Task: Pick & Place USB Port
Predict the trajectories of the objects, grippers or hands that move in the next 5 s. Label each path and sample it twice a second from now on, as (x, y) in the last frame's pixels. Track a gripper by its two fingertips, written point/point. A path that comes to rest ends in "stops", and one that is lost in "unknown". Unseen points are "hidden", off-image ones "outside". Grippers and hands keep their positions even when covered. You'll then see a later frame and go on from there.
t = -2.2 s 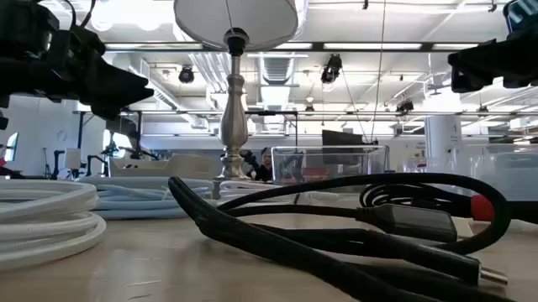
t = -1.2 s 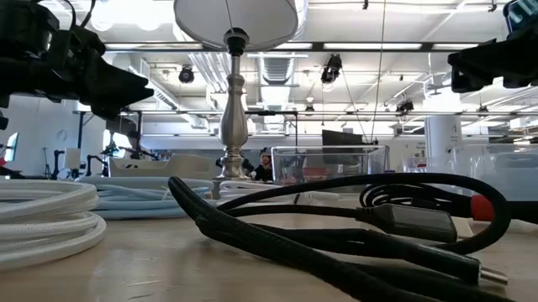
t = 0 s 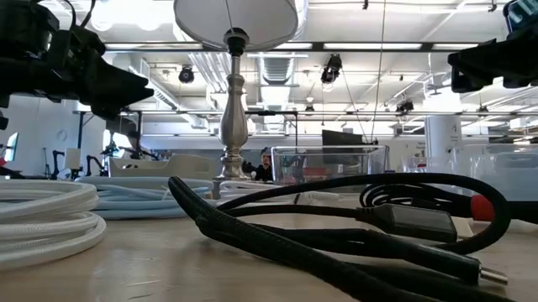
thin white coiled cable: (267, 195) (267, 195) (267, 195) (267, 195) (267, 195) (267, 195) (267, 195) (264, 194) (257, 194) (250, 194) (193, 149)
robot's left gripper: (149, 101)/(145, 94) (149, 101)/(145, 94) (149, 101)/(145, 94) (149, 101)/(145, 94) (151, 89)/(147, 80) (154, 97)/(149, 87) (183, 94)/(174, 83) (237, 142)/(231, 140) (259, 194)/(257, 199) (250, 193)/(250, 193) (199, 105)/(199, 105)
robot's right gripper: (459, 57)/(451, 60) (460, 57)/(450, 61) (459, 57)/(451, 60) (460, 57)/(450, 61) (455, 52)/(448, 56) (427, 35)/(426, 39) (415, 50)/(412, 60) (408, 48)/(404, 57) (408, 35)/(406, 41) (407, 17)/(405, 22) (400, 32)/(398, 40)

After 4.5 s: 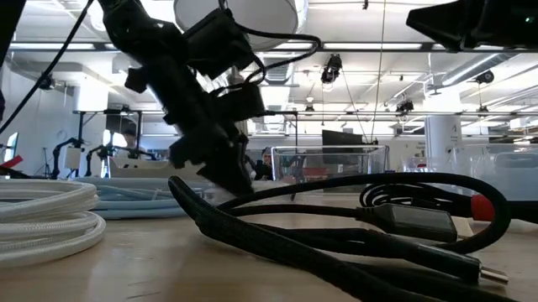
thin white coiled cable: (250, 194) (193, 149) (149, 116) (156, 127) (161, 136) hidden hidden hidden hidden hidden hidden
robot's left gripper: (250, 193)/(250, 193) (199, 105)/(199, 105) (158, 98)/(158, 99) (145, 125)/(146, 126) (174, 141)/(174, 141) (178, 143)/(181, 145) (175, 143)/(180, 149) (163, 130)/(167, 128) (90, 116)/(82, 103) outside outside
robot's right gripper: (407, 17)/(405, 22) (400, 32)/(398, 40) (389, 68)/(385, 79) (352, 98)/(352, 109) (304, 107)/(308, 113) (307, 111)/(310, 117) (306, 110)/(310, 117) (306, 108)/(310, 119) (307, 109)/(310, 119) (307, 111)/(308, 116) (306, 111)/(307, 116)

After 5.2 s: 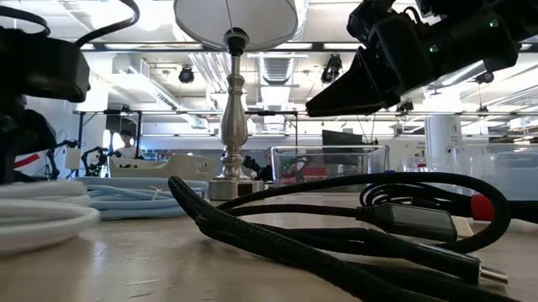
white braided coiled cable: (42, 216) (45, 174) (76, 91) (133, 98) (146, 120) (160, 114) (157, 130) (159, 144) (163, 155) (166, 164) (166, 161)
robot's left gripper: outside (26, 178)/(20, 178) (99, 76)/(97, 76) (138, 60)/(139, 62) (142, 79)/(143, 82) (148, 73)/(150, 75) (137, 98)/(139, 100) (152, 117)/(153, 119) (166, 137)/(167, 140) (164, 142)/(164, 145) (164, 136)/(164, 142)

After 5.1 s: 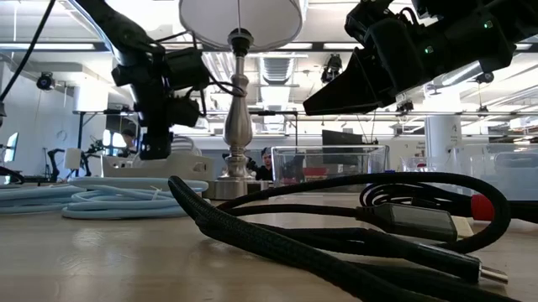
light blue coiled cable: (137, 199) (137, 199) (137, 199) (137, 199) (137, 199) (137, 199) (145, 199) (229, 165) (313, 74) (332, 105) (334, 132)
robot's left gripper: (163, 132)/(163, 139) (169, 121)/(168, 128) (175, 122)/(175, 129) (166, 106)/(167, 108) (136, 89)/(130, 84) (117, 66)/(106, 57) (117, 67)/(106, 58) (116, 69)/(105, 60) (116, 71)/(106, 62) (119, 71)/(109, 63) (120, 71)/(111, 63)
robot's right gripper: (303, 109)/(305, 113) (303, 109)/(305, 113) (303, 107)/(305, 114) (299, 97)/(300, 108) (191, 95)/(196, 104) (144, 181)/(154, 175) (149, 219)/(157, 211) (204, 184)/(205, 184) (292, 75)/(292, 75) (322, 110)/(322, 110) (307, 135)/(307, 135)

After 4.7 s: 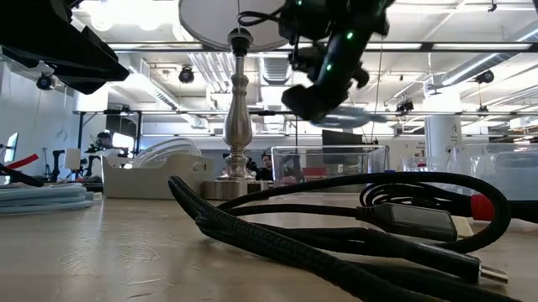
light blue coiled cable: (340, 117) (331, 142) (324, 158) (319, 170) (316, 176) stops
light blue coiled cable: (40, 199) (40, 199) (40, 199) (40, 199) (40, 198) (40, 198) (44, 198) (49, 197) (57, 196) (88, 183) (141, 149)
robot's left gripper: (120, 71)/(110, 63) (120, 71)/(111, 63) (120, 71)/(111, 63) (120, 71)/(111, 63) (94, 140)/(91, 136) (64, 171)/(63, 170) (63, 206)/(64, 206) (64, 196)/(63, 195) (72, 193)/(68, 195) (83, 190)/(83, 190) (128, 108)/(128, 108)
robot's right gripper: (313, 121)/(313, 120) (304, 139)/(305, 138) (307, 147)/(313, 145) (288, 133)/(299, 130) (269, 100)/(280, 97) (263, 92)/(274, 89) (263, 92)/(274, 90) (263, 92)/(274, 90) (263, 92)/(274, 90) (240, 92)/(245, 96) (210, 17)/(205, 23)

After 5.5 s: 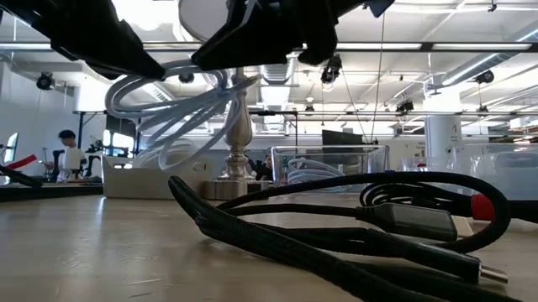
light blue coiled cable: (178, 112) (179, 113) (183, 109) (198, 112) (237, 122) (291, 112) (332, 113) (327, 149) (326, 157) stops
robot's left gripper: (157, 72)/(157, 72) (153, 85)/(153, 84) (163, 61)/(163, 61) (164, 57)/(163, 56) (172, 82)/(167, 77) (171, 93)/(167, 89) stops
robot's right gripper: (198, 63)/(194, 59) (191, 55)/(188, 48) (196, 65)/(193, 59) (201, 74)/(199, 72) (242, 96)/(242, 96) (310, 65)/(310, 65) (326, 91)/(326, 91) (317, 126)/(317, 126) (311, 132)/(315, 128) (313, 109)/(318, 105) (318, 135)/(320, 134)

